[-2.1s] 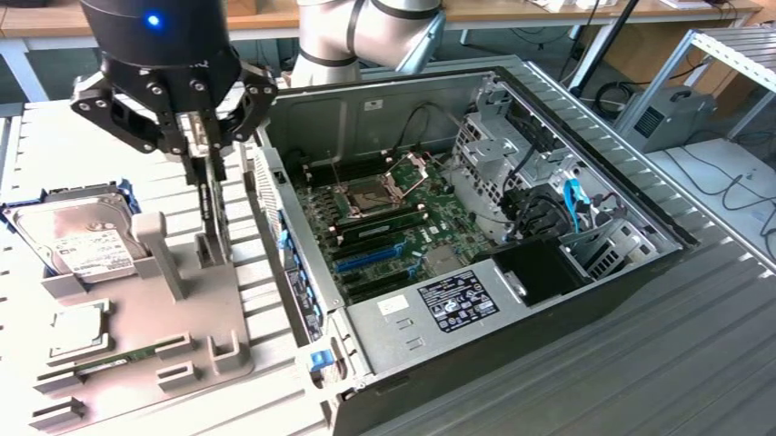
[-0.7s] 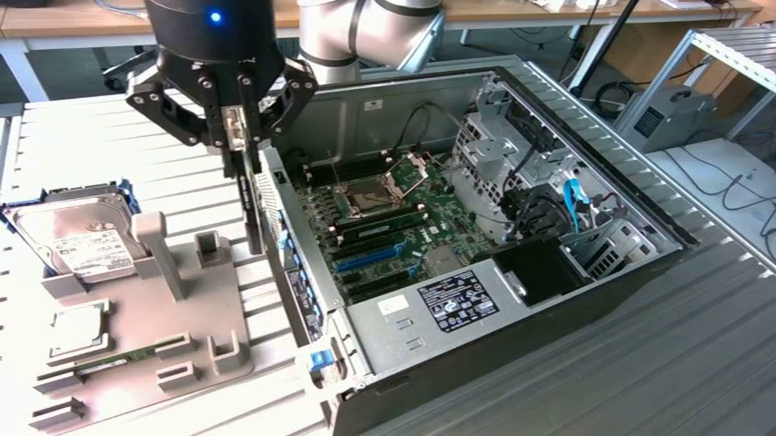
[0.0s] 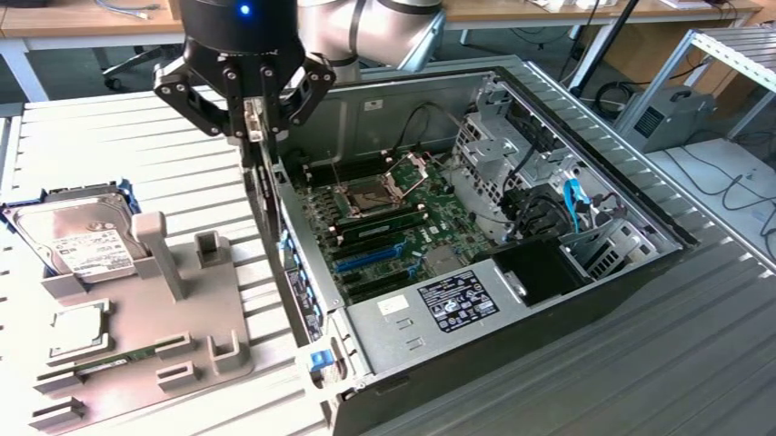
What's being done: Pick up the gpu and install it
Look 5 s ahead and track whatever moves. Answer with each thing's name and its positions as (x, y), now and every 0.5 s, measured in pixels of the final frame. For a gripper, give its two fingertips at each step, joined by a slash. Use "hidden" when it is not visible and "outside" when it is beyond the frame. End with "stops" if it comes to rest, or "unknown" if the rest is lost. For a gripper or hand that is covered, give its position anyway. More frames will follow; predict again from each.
graphics card with black fan: (263, 176) (271, 169) (278, 163) (289, 160) (295, 158) (310, 156) (327, 154) (332, 153) (336, 153) (341, 152) (345, 152)
gripper: (271, 158)/(253, 160) (279, 153)/(261, 155) (287, 149)/(270, 151) (293, 147)/(277, 149) (301, 145)/(284, 147) (317, 142)/(301, 144) (331, 140)/(315, 142) (338, 140)/(323, 142) (343, 140)/(327, 142) (346, 140)/(330, 141) (350, 139)/(335, 141)

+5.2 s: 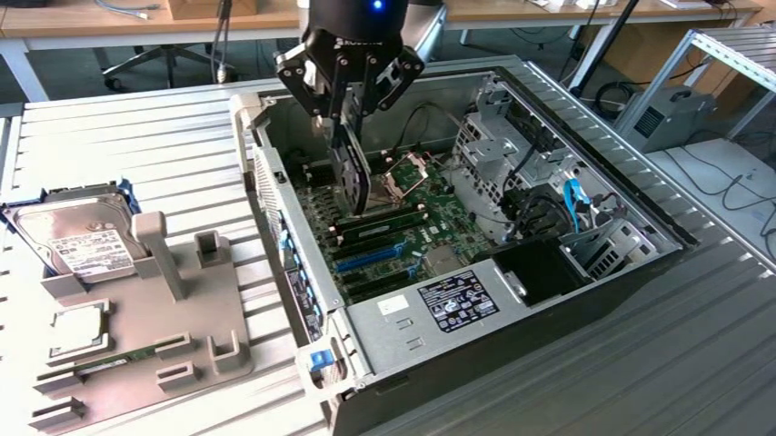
graphics card with black fan: (347, 151) (352, 154) (355, 156) (358, 157) (360, 157) (363, 158) (366, 158) (369, 159) (375, 158) (381, 158) (387, 157)
gripper: (352, 139)/(337, 141) (356, 142)/(342, 144) (361, 144)/(346, 146) (363, 145)/(349, 147) (366, 146)/(351, 148) (368, 146)/(354, 148) (370, 147)/(356, 148) (373, 147)/(359, 149) (377, 147)/(364, 149) (382, 147)/(368, 149) (389, 146)/(376, 148)

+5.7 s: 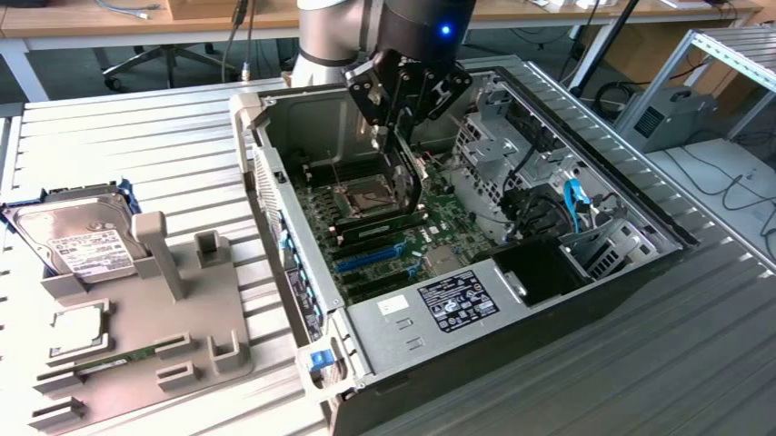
graphics card with black fan: (395, 156) (401, 155) (407, 154) (413, 152) (419, 151) stops
gripper: (400, 145)/(387, 146) (408, 144)/(395, 145) (415, 143)/(402, 145) (420, 143)/(407, 144) (425, 142)/(412, 143) stops

